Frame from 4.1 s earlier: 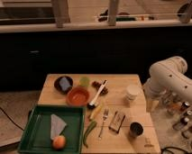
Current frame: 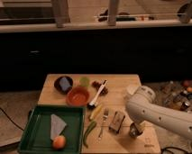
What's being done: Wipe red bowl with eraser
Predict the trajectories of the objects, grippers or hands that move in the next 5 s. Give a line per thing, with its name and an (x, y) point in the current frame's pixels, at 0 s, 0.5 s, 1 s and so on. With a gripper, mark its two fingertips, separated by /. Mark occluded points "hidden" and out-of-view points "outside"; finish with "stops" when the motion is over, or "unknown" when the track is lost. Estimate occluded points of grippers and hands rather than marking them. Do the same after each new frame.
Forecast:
rectangular eraser: (117, 122) (117, 122) (117, 122) (117, 122) (117, 122) (117, 122) (117, 122) (117, 121) (117, 120) (117, 118) (117, 117)
robot's right gripper: (142, 132)/(128, 111) (141, 131)/(126, 111) (137, 126)/(120, 107) (131, 123)/(113, 107) (126, 121)/(108, 107) (125, 123)/(108, 109) (125, 125)/(109, 110) (127, 127)/(111, 112) (124, 127)/(113, 116) (119, 121)/(117, 119) (120, 117)/(119, 116)

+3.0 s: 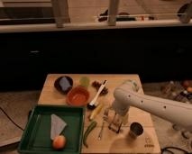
rectangular eraser: (117, 122) (117, 121) (117, 120) (117, 118) (117, 117) (117, 116) (116, 114) (113, 113) (110, 111) (108, 109) (105, 108)
robot's right gripper: (125, 125)/(109, 110) (127, 127)/(111, 112) (124, 127)/(113, 116) (119, 121)/(117, 119) (120, 117)/(119, 116) (118, 114)/(117, 113) (118, 111)/(117, 110) (114, 108)/(113, 108) (110, 105)/(109, 105) (107, 103)/(106, 102) (104, 100)/(103, 99)

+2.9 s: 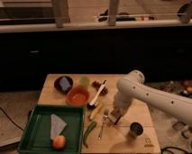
rectangular eraser: (117, 115) (114, 113) (111, 111) (108, 110) (105, 108) (103, 107) (100, 105) (97, 103) (94, 102) (91, 100) (88, 98)
robot's right gripper: (118, 112)/(117, 111) (115, 109)/(114, 108) (111, 106)/(110, 105) (108, 103)/(107, 102) (105, 101)/(104, 100) (101, 99)/(100, 98) (98, 97)/(97, 97) (96, 96)/(94, 95) (92, 95)/(90, 94) (89, 94)/(88, 94) (89, 96)/(88, 95)

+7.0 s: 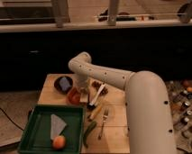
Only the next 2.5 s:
rectangular eraser: (84, 94) (79, 93) (76, 96) (82, 98) (84, 94) (78, 92)
robot's right gripper: (84, 94)/(83, 94) (78, 93)/(77, 93) (74, 97)/(73, 97) (81, 99)/(80, 99) (83, 94)/(82, 94) (77, 93)/(76, 93)

